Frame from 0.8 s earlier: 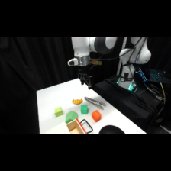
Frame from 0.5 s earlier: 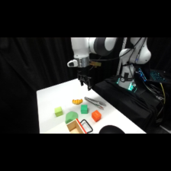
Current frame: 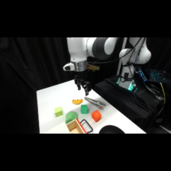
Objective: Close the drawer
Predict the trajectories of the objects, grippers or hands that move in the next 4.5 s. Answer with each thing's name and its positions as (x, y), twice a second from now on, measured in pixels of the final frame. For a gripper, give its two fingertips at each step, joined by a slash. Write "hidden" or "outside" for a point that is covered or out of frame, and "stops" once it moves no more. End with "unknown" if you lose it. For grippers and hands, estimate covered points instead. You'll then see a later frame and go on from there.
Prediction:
wooden drawer with red front: (75, 129) (75, 129) (75, 129) (75, 129) (74, 130) (73, 131) (68, 132) (63, 134) stops
black robot gripper: (79, 90)/(87, 95) (79, 99)/(88, 106) (79, 107)/(87, 115) (79, 114)/(86, 120) (80, 120)/(83, 124) (80, 126)/(81, 128) (75, 130)/(76, 132) (70, 134)/(71, 136) (71, 119)/(73, 121) (72, 108)/(74, 110)

